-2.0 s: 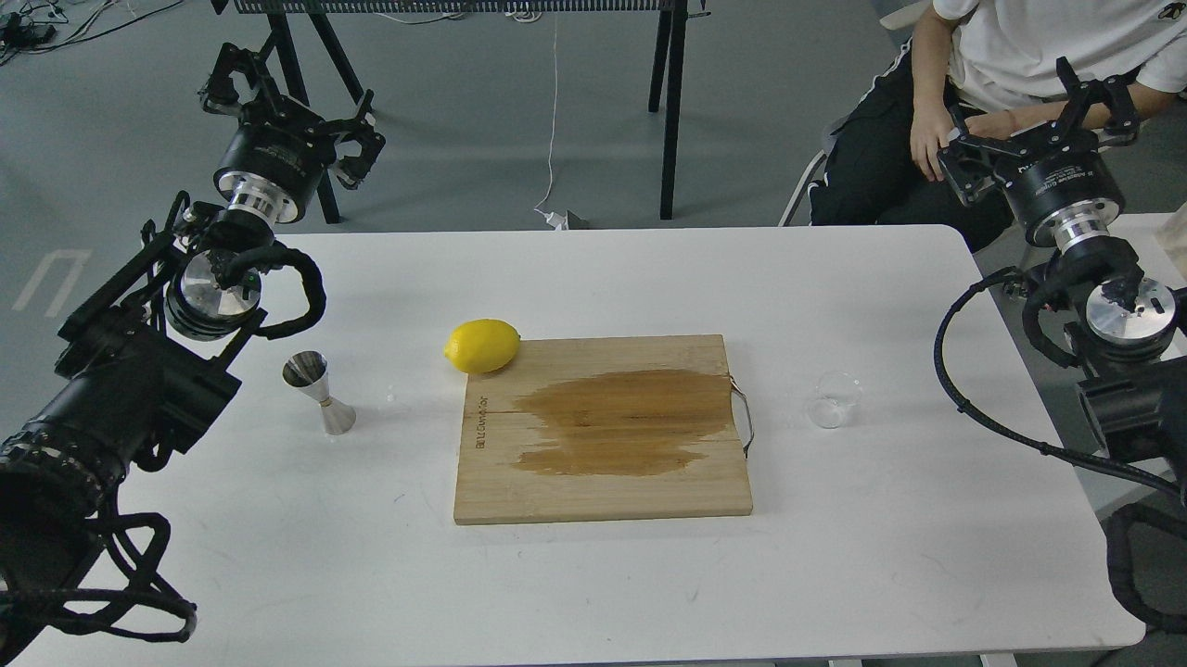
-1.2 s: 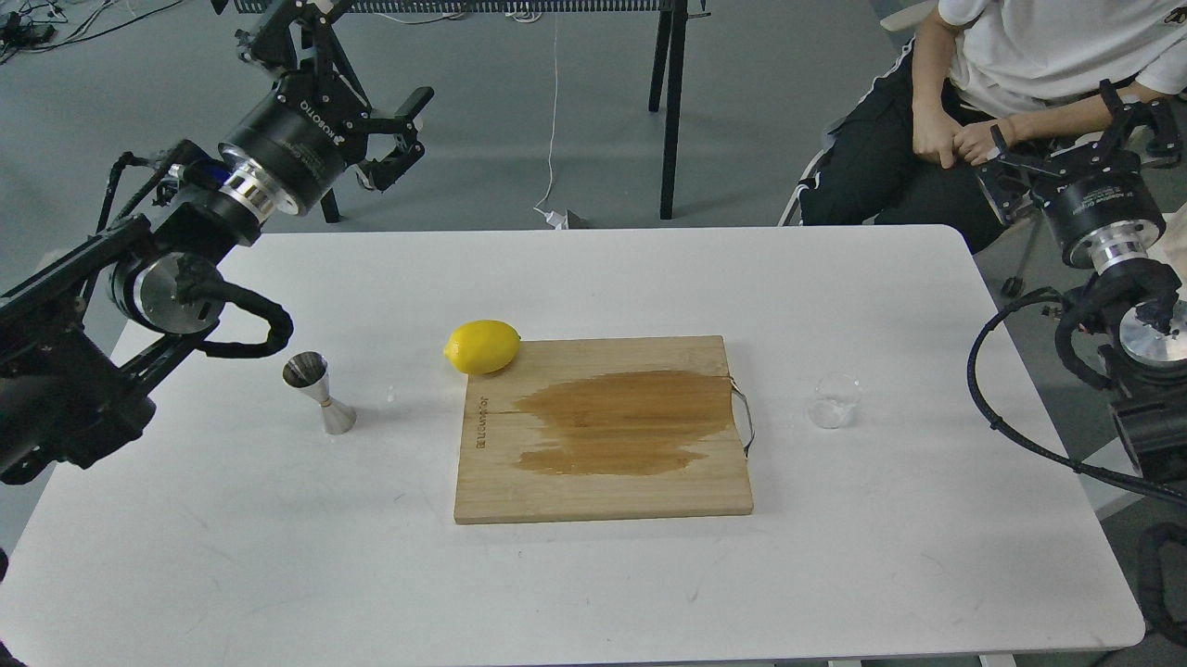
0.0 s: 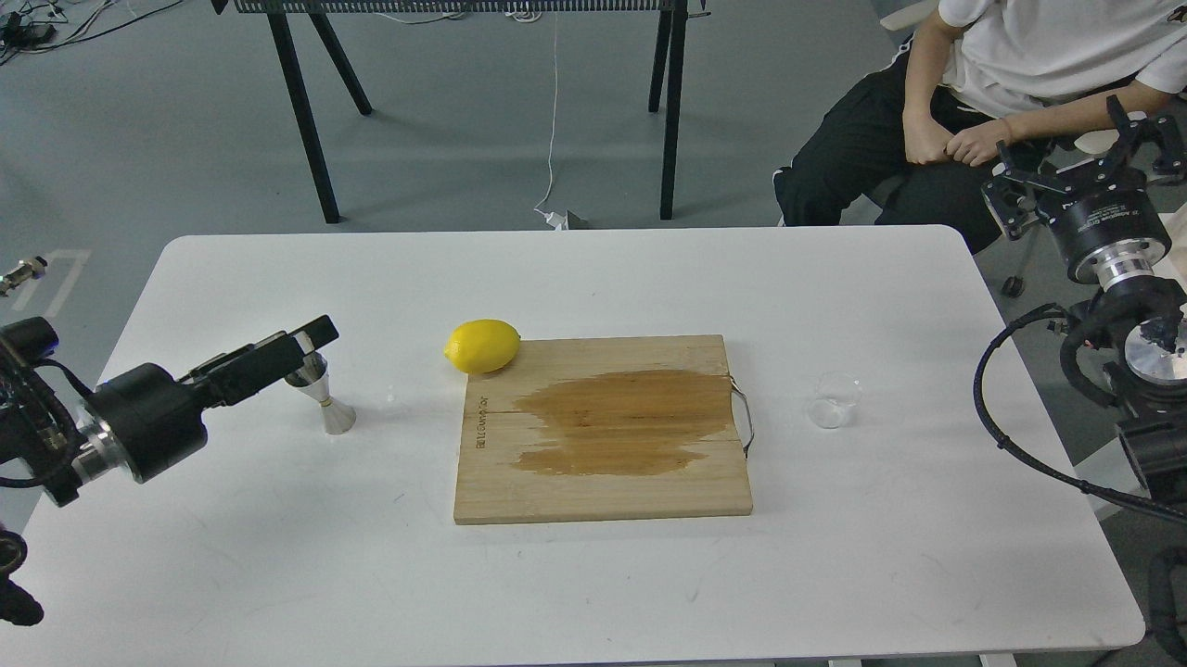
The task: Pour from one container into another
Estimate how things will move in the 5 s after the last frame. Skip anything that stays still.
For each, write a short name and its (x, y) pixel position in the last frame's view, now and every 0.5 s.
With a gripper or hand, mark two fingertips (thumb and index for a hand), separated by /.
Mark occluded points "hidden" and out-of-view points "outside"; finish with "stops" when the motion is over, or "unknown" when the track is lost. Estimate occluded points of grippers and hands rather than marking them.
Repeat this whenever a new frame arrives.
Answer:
steel jigger: (319, 393) (319, 393) (319, 393) (319, 393) (319, 393) (311, 393) (306, 330) (410, 274) (585, 320) (609, 383) (610, 389)
human hand on the left: (950, 145)/(940, 163) (950, 145)/(940, 163) (955, 152)/(940, 164) (959, 164)/(936, 166) stops
robot's left gripper: (330, 324)/(290, 336) (306, 434)/(251, 413) (326, 441)/(277, 424) (345, 419)/(305, 406) (348, 400)/(322, 392) (336, 402)/(331, 400) (307, 356)/(304, 355) (395, 212)/(393, 210) (604, 325)/(603, 322) (621, 397)/(619, 393) (625, 408)/(612, 389)
robot's right gripper: (1110, 100)/(1008, 140) (1105, 101)/(1004, 141) (1106, 99)/(1004, 140) (1111, 100)/(1009, 141) (1111, 101)/(1009, 142) (1110, 101)/(1009, 143) (1119, 99)/(1017, 141) (1173, 93)/(1064, 137) outside/(1081, 145) outside/(1095, 144) outside/(1094, 142)

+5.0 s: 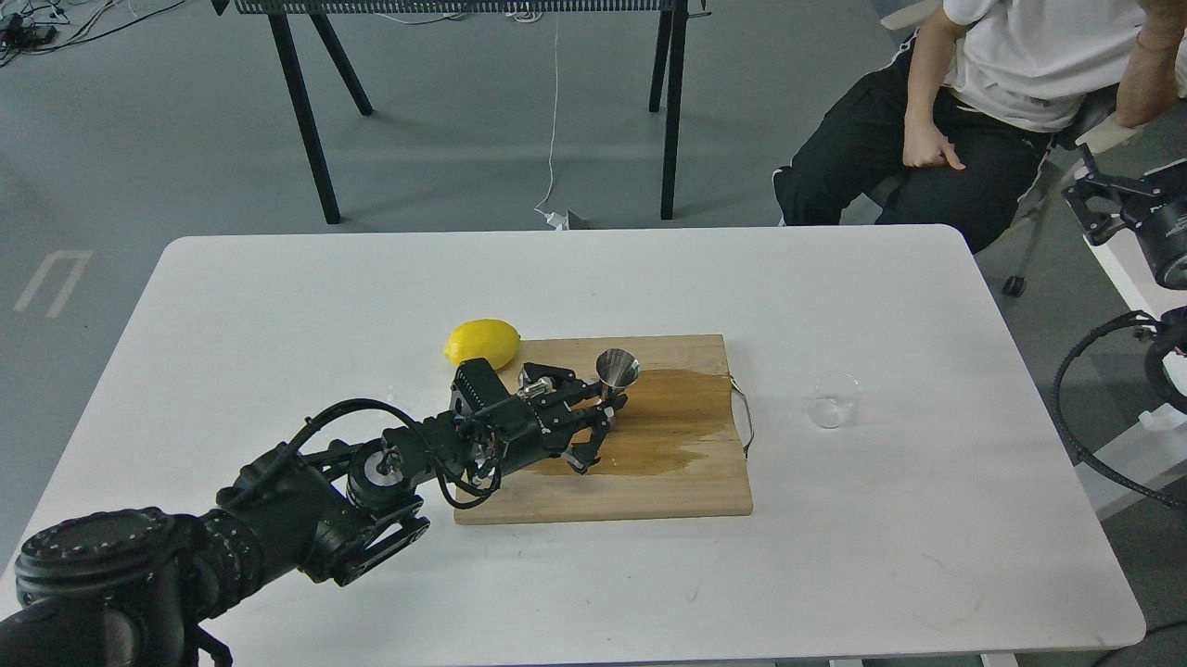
robot's left gripper: (626, 410)/(611, 387) (620, 401)/(592, 364) (580, 435)/(551, 395) (502, 373)/(463, 340) (418, 225)/(372, 229) (272, 63)/(301, 134) (221, 81)/(292, 150) (222, 92)/(294, 160) (222, 91)/(294, 159) (229, 92)/(300, 159) (232, 92)/(304, 159)
robot's right gripper: outside/(1094, 142) outside/(1094, 142) outside/(1090, 145) outside/(1088, 158) (1185, 157)/(1080, 204) outside/(1079, 241) (1103, 293)/(1001, 325) (1026, 368)/(934, 381) (989, 402)/(905, 412) (925, 389)/(848, 402) (902, 428)/(830, 441)

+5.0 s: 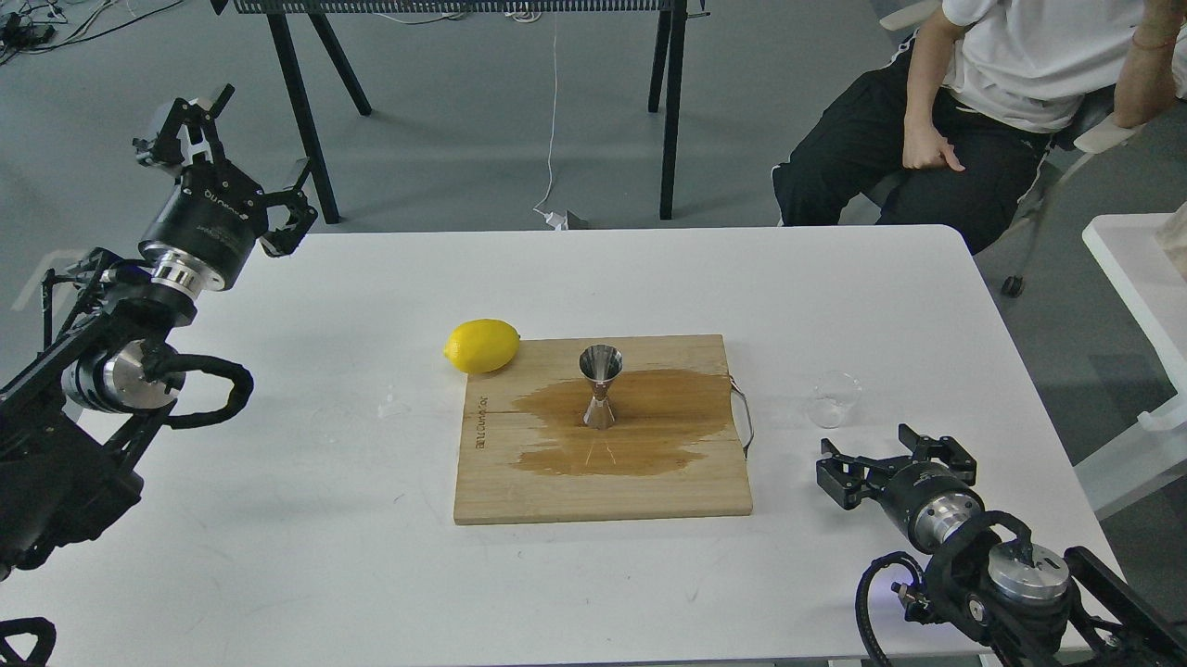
small clear glass cup: (836, 400) (836, 400) (836, 400) (836, 400) (835, 399) (825, 383) (767, 350) (687, 327) (624, 310) (629, 310) (645, 307)
robot's left gripper: (232, 92)/(304, 159) (231, 92)/(303, 159) (227, 93)/(299, 160) (225, 93)/(297, 159) (220, 90)/(293, 157) (220, 85)/(294, 152) (214, 81)/(288, 149) stops
robot's right gripper: (902, 429)/(830, 441) (901, 413)/(831, 424) (884, 399)/(817, 409) (869, 397)/(812, 407) (854, 392)/(815, 399) (844, 383)/(809, 390) (794, 318)/(759, 332) (694, 285)/(663, 311) (639, 285)/(615, 318) (639, 273)/(619, 308) (659, 275)/(642, 313)

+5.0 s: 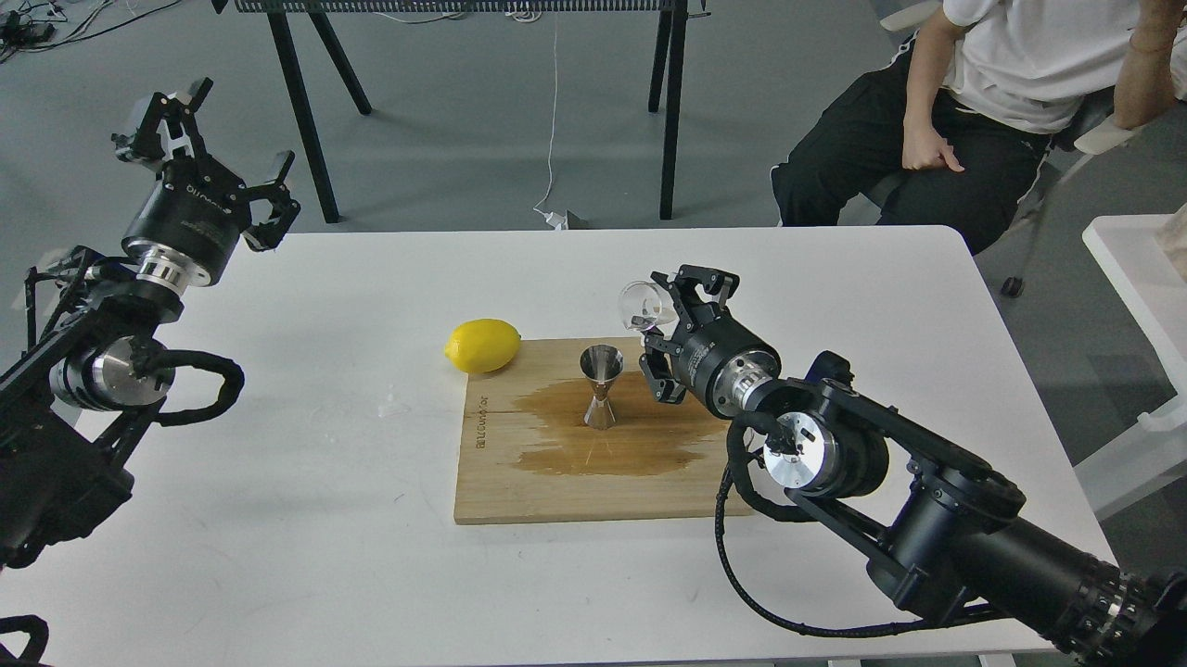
small clear glass cup: (645, 308) (638, 306) (631, 308) (623, 317) (620, 324) (616, 332) (616, 323) (607, 328) (599, 326) (599, 321) (596, 316)
robot's right gripper: (659, 276)/(642, 313) (650, 273)/(635, 312) (640, 279)/(629, 318) (631, 278)/(625, 317) (626, 284)/(624, 320) (621, 292)/(623, 327) (621, 287)/(624, 321) (609, 290)/(616, 322) (596, 289)/(607, 319) (597, 284)/(611, 312) (584, 290)/(603, 314)

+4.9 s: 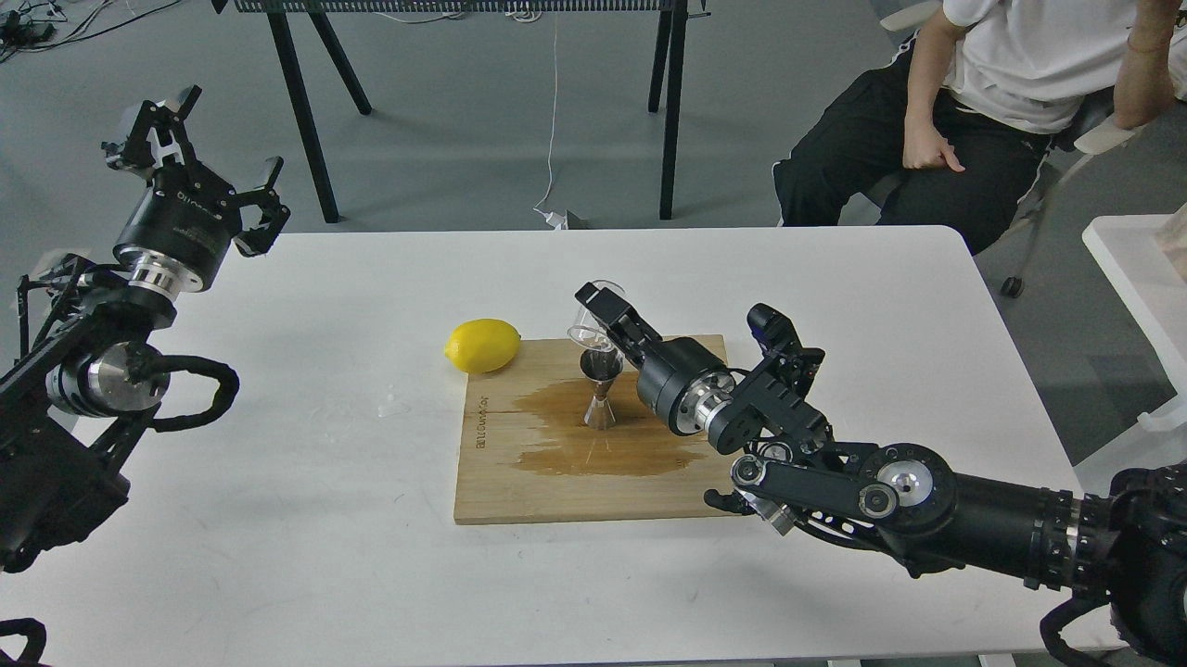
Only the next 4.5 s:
small clear glass cup: (595, 317) (603, 306) (701, 305) (799, 304) (820, 334) (831, 362) (838, 384) stops
robot's right gripper: (585, 289)/(603, 314) (584, 288)/(606, 307) (680, 203)/(684, 239) (821, 254)/(787, 285) (844, 348)/(806, 363) (861, 368)/(824, 380) (870, 368)/(826, 383) (895, 353)/(828, 379) (955, 226)/(871, 261) (1009, 100)/(916, 143)

